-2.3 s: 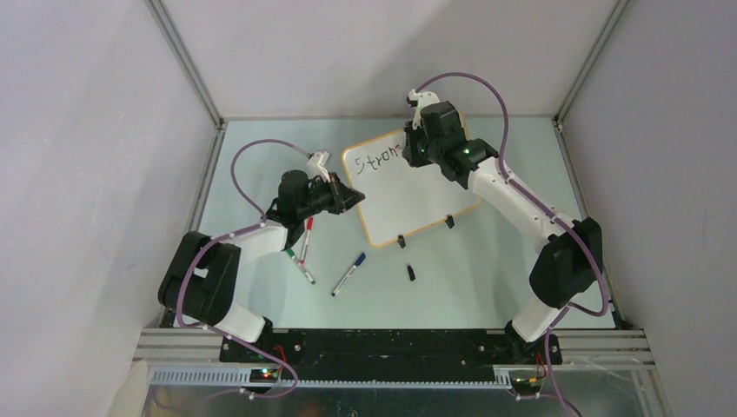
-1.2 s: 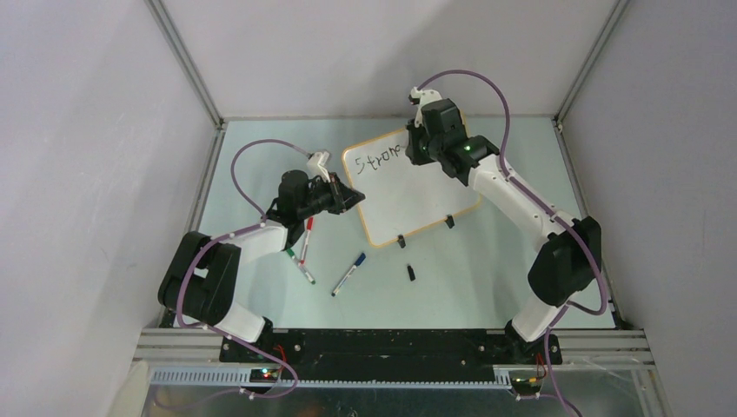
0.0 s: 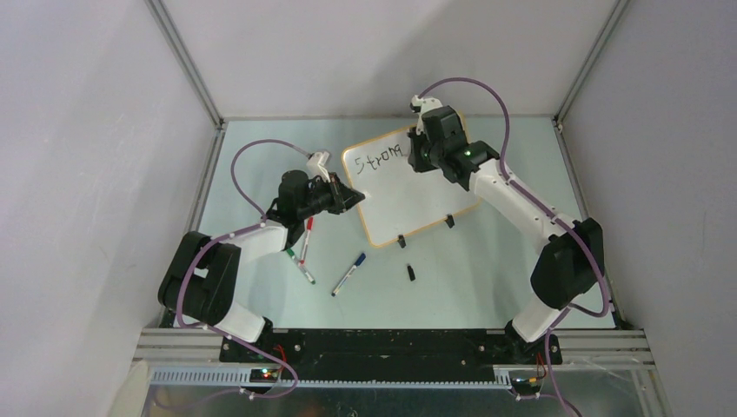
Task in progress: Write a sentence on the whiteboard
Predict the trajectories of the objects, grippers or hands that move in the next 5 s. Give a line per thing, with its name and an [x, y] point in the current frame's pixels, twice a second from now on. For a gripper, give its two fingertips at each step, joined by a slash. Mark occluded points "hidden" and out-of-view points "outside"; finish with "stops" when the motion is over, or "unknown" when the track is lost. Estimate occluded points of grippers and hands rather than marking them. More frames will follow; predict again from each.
black-ink marker: [410, 155] [410, 159] [407, 161] [479, 151] [497, 166] [488, 185] [494, 192] [506, 196] [502, 182] [459, 152] [428, 154]
robot's left gripper: [361, 196]/[362, 196] [361, 196]/[362, 196] [361, 196]/[362, 196] [358, 198]/[362, 199] [359, 199]/[361, 200] [359, 199]/[361, 200] [362, 197]/[363, 198] [364, 196]/[367, 197] [347, 216]/[361, 218] [341, 212]/[356, 213] [340, 210]/[356, 212]
robot's right gripper: [413, 159]/[415, 159] [411, 163]/[413, 163] [409, 164]/[410, 163] [479, 142]/[481, 142] [494, 170]/[495, 171] [482, 180]/[483, 181] [489, 188]/[490, 189] [497, 197]/[498, 198] [511, 186]/[512, 186] [455, 150]/[457, 150] [430, 158]/[432, 157]

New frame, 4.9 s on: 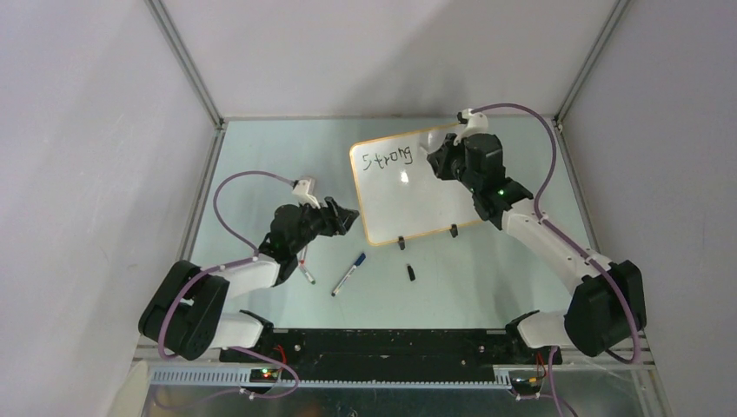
black-ink marker: [428, 153] [426, 157] [421, 159] [412, 165] [398, 176] [393, 182] [392, 182] [393, 180] stops
robot's left gripper: [340, 210]/[357, 211] [348, 211]/[359, 212] [359, 211]/[369, 213] [365, 214]/[367, 214] stops
robot's right gripper: [431, 156]/[433, 156] [429, 160]/[430, 160] [428, 161]/[430, 161] [414, 167]/[415, 166] [400, 179]/[402, 178] [393, 188]/[395, 187] [395, 188]/[397, 188] [397, 185]/[398, 184] [399, 184]/[401, 184] stops

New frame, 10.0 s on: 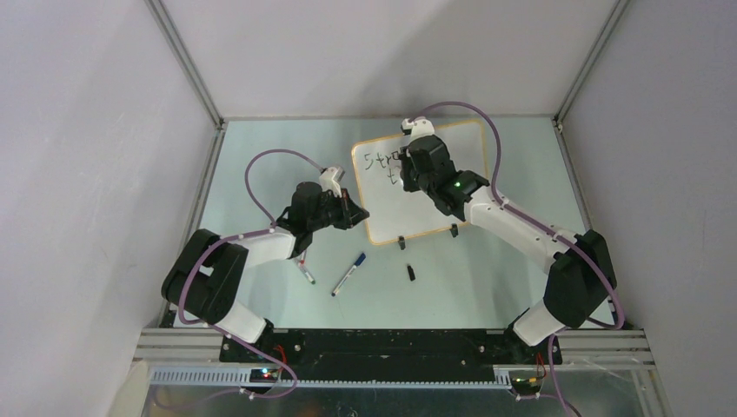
black-ink marker: [402, 169] [403, 172] [405, 182] [406, 184] [406, 179] [407, 175] [408, 175] [409, 177] [409, 179] [412, 173] [412, 171]
robot's right gripper: [405, 173]/[407, 172] [406, 175]/[407, 175] [408, 188]/[410, 187] [409, 188]/[410, 188] [407, 181]/[408, 181] [408, 178]/[410, 178] [411, 178]/[412, 178] [412, 181]/[413, 181] [412, 184]/[413, 184] [416, 176]/[418, 176] [416, 176]/[418, 175]

